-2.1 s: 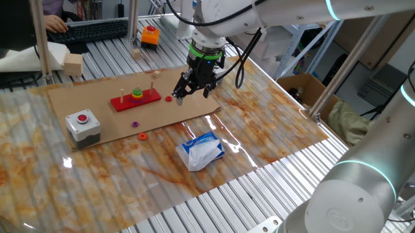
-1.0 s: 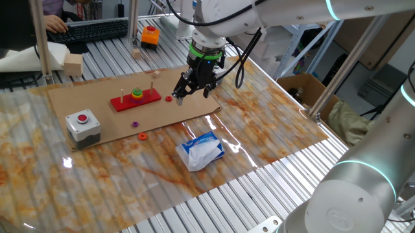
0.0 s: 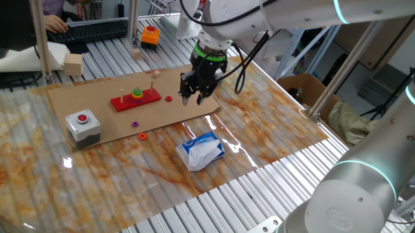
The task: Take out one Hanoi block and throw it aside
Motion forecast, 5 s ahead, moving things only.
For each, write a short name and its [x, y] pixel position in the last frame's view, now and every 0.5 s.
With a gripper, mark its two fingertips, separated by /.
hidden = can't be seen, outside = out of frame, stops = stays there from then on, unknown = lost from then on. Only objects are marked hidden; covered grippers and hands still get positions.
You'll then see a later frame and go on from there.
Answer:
gripper: [184, 104]/[197, 103] [188, 104]/[194, 104] [191, 104]/[191, 104] [191, 104]/[191, 104] [189, 101]/[189, 101] [183, 94]/[183, 94] [175, 88]/[175, 88] stops

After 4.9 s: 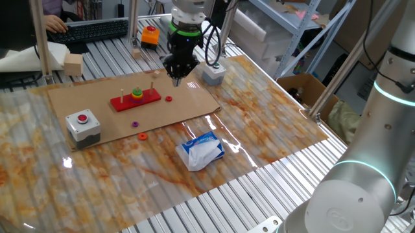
gripper: [176, 85]/[176, 85] [176, 85]/[176, 85] [176, 86]/[176, 86] [173, 86]/[173, 86] [160, 80]/[160, 80] [150, 72]/[150, 72] [142, 64]/[142, 64] [141, 62]/[141, 62] [140, 64]/[142, 63] [133, 71]/[148, 69] [132, 72]/[148, 70]

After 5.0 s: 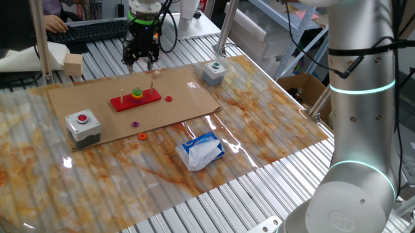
gripper: [132, 73]/[148, 70] [134, 72]/[145, 71] [135, 73]/[145, 71] [138, 73]/[142, 72] [139, 71]/[139, 71] [141, 73]/[141, 73] [135, 74]/[139, 73] [136, 77]/[141, 76] [133, 80]/[143, 78] [131, 82]/[141, 80] [132, 84]/[142, 82]

